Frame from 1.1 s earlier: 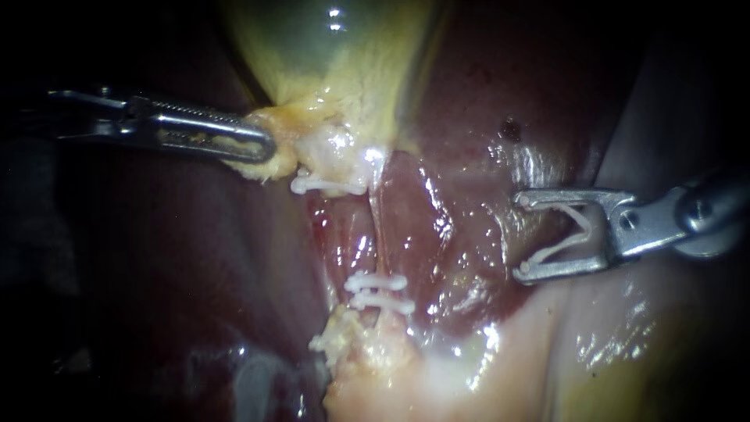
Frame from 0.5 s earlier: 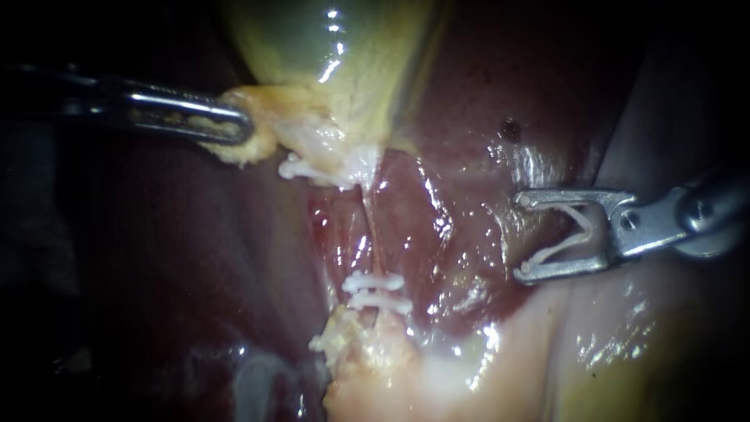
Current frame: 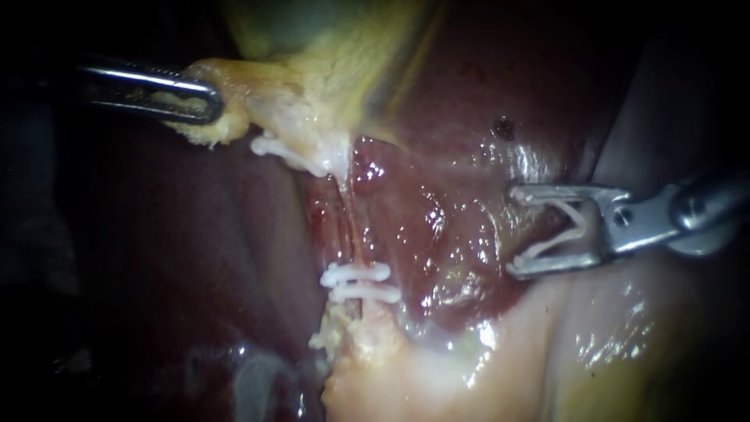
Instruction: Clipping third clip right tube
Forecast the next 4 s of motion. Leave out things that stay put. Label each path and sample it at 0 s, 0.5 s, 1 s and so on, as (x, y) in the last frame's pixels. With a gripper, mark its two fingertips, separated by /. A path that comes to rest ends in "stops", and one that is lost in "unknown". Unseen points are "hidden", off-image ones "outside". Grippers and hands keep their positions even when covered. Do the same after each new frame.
white surgical clip: (552, 227) (469, 213) (408, 202) (377, 203) (352, 211) (337, 216) (333, 209) stops
right gripper: (510, 191)/(510, 271) (434, 181)/(421, 252) (379, 173)/(357, 236) (352, 176)/(327, 233) (326, 186)/(302, 241) (304, 193)/(288, 251) (295, 191)/(284, 240) (292, 203)/(286, 227) (293, 211)/(291, 224)

